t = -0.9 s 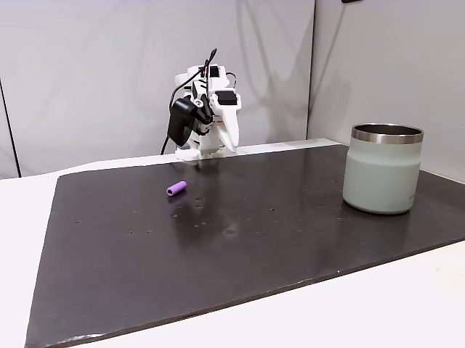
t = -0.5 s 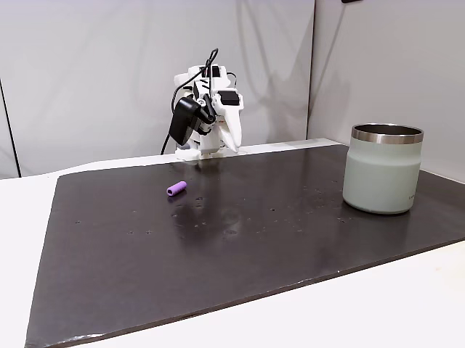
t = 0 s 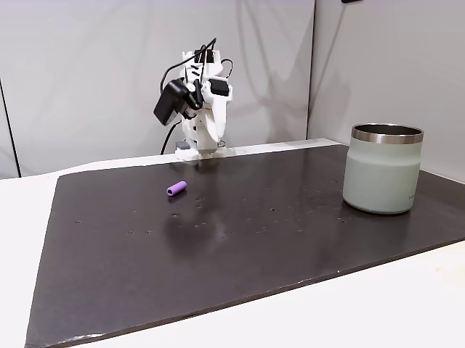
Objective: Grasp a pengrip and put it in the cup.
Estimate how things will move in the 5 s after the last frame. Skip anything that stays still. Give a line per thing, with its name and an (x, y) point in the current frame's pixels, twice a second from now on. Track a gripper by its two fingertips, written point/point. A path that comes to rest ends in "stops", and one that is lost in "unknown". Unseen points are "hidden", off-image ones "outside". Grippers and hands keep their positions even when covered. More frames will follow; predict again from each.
purple pen grip: (177, 189) (177, 189) (177, 189) (177, 189) (177, 189) (177, 189) (177, 189) (177, 189) (176, 189) (174, 189) (177, 176)
white robot gripper: (217, 142)/(220, 139) (186, 108)/(189, 105) (168, 99)/(170, 97) (151, 91)/(151, 88) (137, 91)/(137, 89) (131, 113)/(132, 111) (139, 145)/(146, 141) (163, 174)/(179, 169) (174, 188)/(190, 191) (173, 187)/(183, 191) (177, 174)/(183, 178)

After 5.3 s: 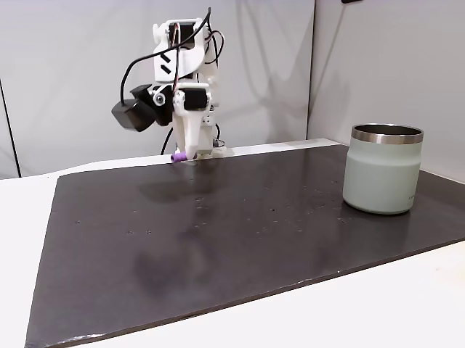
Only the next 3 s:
purple pen grip: (183, 157) (247, 114) (309, 102) (353, 107) (378, 104) (389, 101) (393, 119)
white robot gripper: (184, 155)/(190, 159) (247, 113)/(255, 115) (308, 101)/(317, 102) (349, 107)/(360, 106) (373, 108)/(386, 103) (384, 97)/(399, 87) (387, 93)/(410, 73)

